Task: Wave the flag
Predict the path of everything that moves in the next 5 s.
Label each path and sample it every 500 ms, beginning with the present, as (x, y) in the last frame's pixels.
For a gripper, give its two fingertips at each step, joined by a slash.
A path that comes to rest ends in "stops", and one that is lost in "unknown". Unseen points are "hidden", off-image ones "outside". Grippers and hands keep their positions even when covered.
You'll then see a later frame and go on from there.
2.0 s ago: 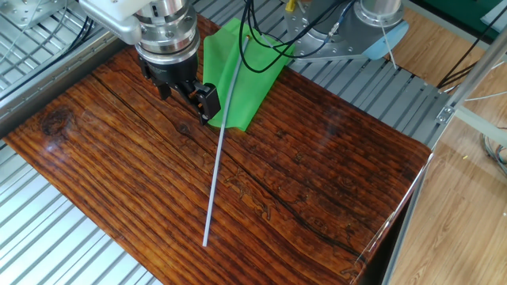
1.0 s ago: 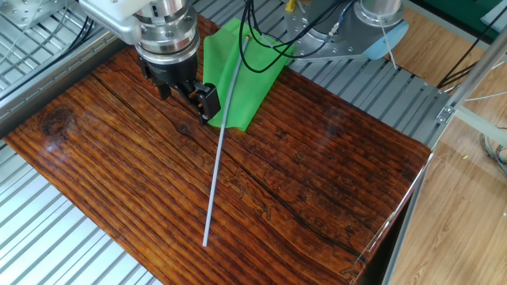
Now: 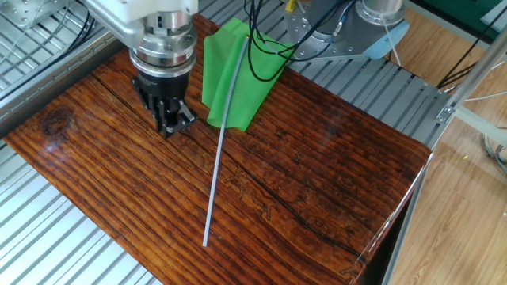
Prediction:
black two-finger gripper: (158, 131)/(166, 138) (169, 142)/(173, 145) (193, 150)/(196, 151) (202, 154)/(206, 155) (206, 159)/(210, 160) (210, 163)/(214, 164) (212, 157)/(216, 158) (213, 157)/(217, 157) (209, 164)/(218, 165) (204, 178)/(215, 180) (202, 186)/(213, 188)

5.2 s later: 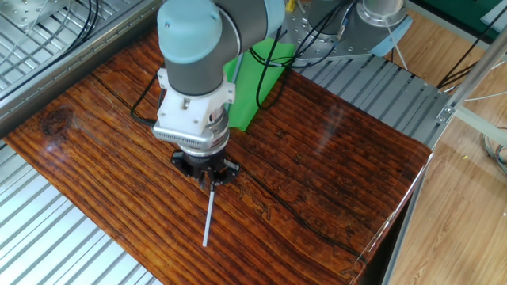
green flag with white pole: (234, 109) (234, 109) (234, 109) (234, 109) (234, 109) (236, 110) (240, 110) (239, 109) (235, 107) (228, 103) (220, 95)
black two-finger gripper: (201, 188)/(212, 190) (201, 192)/(212, 194) (201, 195)/(212, 197) (203, 197)/(214, 199) (204, 201)/(215, 203) (206, 203)/(214, 204) (208, 204)/(212, 206) (207, 203)/(212, 205) (204, 202)/(208, 203) (196, 197)/(200, 198) (188, 187)/(193, 188)

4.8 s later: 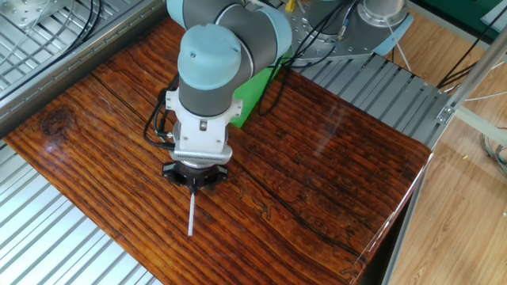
green flag with white pole: (223, 100) (215, 87) (210, 66) (212, 50) (221, 42) (207, 34) (179, 27) (151, 20) (172, 25) (193, 30) (207, 32)
black two-finger gripper: (191, 193)/(196, 194) (185, 178)/(189, 178) (181, 157)/(185, 157) (182, 137)/(186, 138) (190, 122)/(195, 124) (178, 111)/(183, 112) (153, 101)/(158, 101) (128, 91)/(133, 90) (143, 92)/(147, 92) (157, 93)/(162, 94) (168, 96)/(173, 97)

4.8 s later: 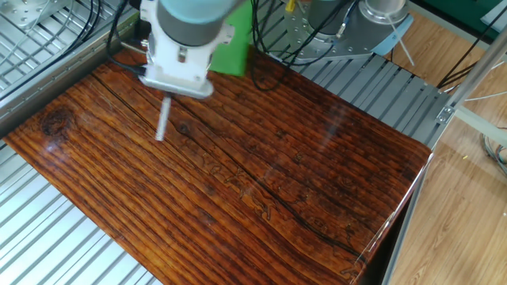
green flag with white pole: (206, 33) (208, 30) (209, 26) (211, 22) (210, 32) (209, 42) (208, 53) (212, 61) (218, 67) (223, 74) (226, 79)
black two-finger gripper: (166, 94)/(170, 95) (172, 98)/(176, 99) (178, 102)/(182, 103) (184, 105)/(189, 107) (176, 114)/(181, 116) (168, 123)/(173, 124) (166, 138)/(171, 139) (170, 147)/(175, 149) (175, 153)/(180, 155) (181, 159)/(185, 161) (183, 161)/(187, 164)

